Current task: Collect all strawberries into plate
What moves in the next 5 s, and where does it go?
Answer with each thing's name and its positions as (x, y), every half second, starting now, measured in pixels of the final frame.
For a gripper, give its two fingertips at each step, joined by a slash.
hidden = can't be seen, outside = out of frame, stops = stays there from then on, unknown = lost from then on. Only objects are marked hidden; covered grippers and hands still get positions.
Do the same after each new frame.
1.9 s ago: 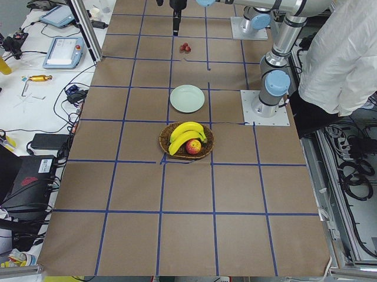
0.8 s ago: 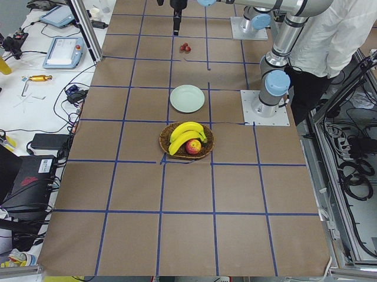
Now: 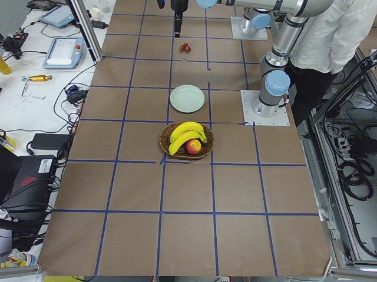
robot's right gripper: outside outside (181, 20)/(181, 12) (179, 34)/(185, 28) (179, 39)/(190, 36) (179, 42)/(191, 42) (180, 45)/(192, 45) (181, 46)/(192, 46) (182, 47)/(191, 46) (180, 42)/(185, 42) (181, 45)/(186, 44)

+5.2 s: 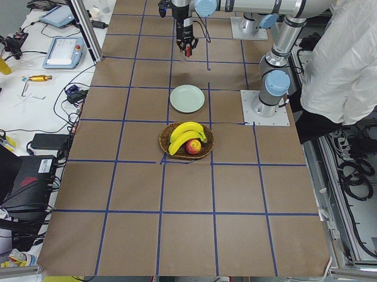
red strawberry: (188, 52) (190, 65) (190, 70) stops
red strawberry: (188, 49) hidden hidden hidden (188, 49) (188, 49) (186, 52) (183, 58) (180, 62) stops
robot's right gripper: (186, 56)/(191, 55) (188, 69)/(193, 68) (184, 64)/(195, 62) (181, 53)/(191, 47) (187, 51)/(193, 43) (189, 52)/(193, 46) (186, 52)/(189, 49) (181, 58)/(184, 57) (180, 66)/(183, 64) (176, 59)/(185, 54) (177, 48)/(185, 41)

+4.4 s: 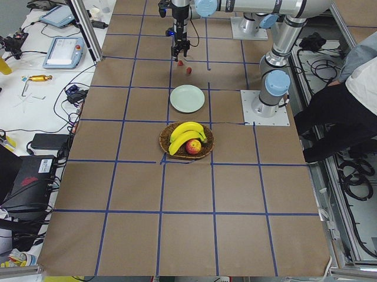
red strawberry: hidden hidden (182, 48) (181, 47) (180, 47) (180, 55) (180, 66) (180, 73) (179, 76) stops
robot's right gripper: (177, 62)/(185, 58) (176, 49)/(184, 42) (180, 49)/(188, 42) (181, 51)/(186, 46) (180, 49)/(183, 47) (175, 51)/(179, 50) (179, 70)/(182, 68) (177, 74)/(182, 71) (175, 63)/(181, 56) (178, 35)/(182, 28) (177, 18)/(180, 10)

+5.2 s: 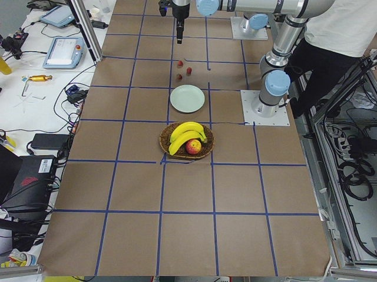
red strawberry: (179, 76) (179, 76) (179, 76) (179, 76) (179, 76) (179, 76) (179, 76) (179, 76) (179, 76) (180, 78) (183, 84)
robot's left gripper: (179, 44)/(180, 33) (179, 44)/(180, 32) (179, 44)/(180, 33) (179, 44)/(180, 33) (179, 45)/(180, 33) (179, 55)/(179, 44) (180, 73)/(180, 62) (179, 79)/(179, 70) (180, 81)/(180, 74) (179, 79)/(179, 75) (179, 81)/(180, 78)
robot's right gripper: (178, 4)/outside outside outside outside stops

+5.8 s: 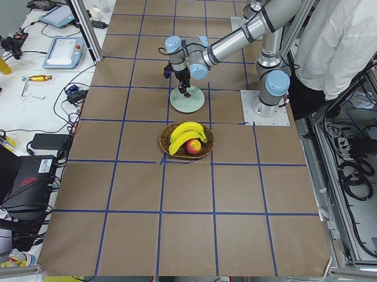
red strawberry: hidden hidden (189, 70) (189, 70) (189, 70) (187, 71) (185, 77) (186, 88) (187, 96) stops
robot's left gripper: (186, 96)/(189, 88) (184, 79)/(184, 70) (190, 71)/(188, 62) (190, 72)/(188, 65) (190, 74)/(189, 68) (189, 73)/(188, 69) (184, 79)/(185, 76) (188, 91)/(188, 87) (185, 93)/(186, 84) (182, 78)/(181, 69) (179, 68)/(176, 58)

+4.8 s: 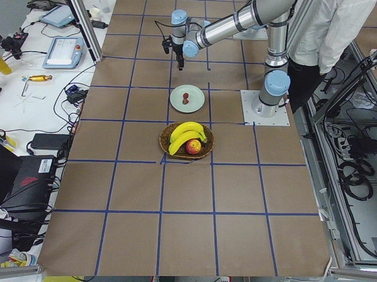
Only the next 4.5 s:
red strawberry: hidden hidden (181, 65) (179, 69) (179, 73) (183, 80) (188, 87) (191, 91) stops
robot's left gripper: (181, 71)/(178, 61) (177, 65)/(174, 56) (182, 68)/(179, 62) (178, 65)/(178, 61) (180, 78)/(180, 75) (188, 91)/(189, 83) (176, 71)/(176, 61) (168, 47)/(170, 36) (170, 42)/(173, 32) (175, 42)/(178, 31)

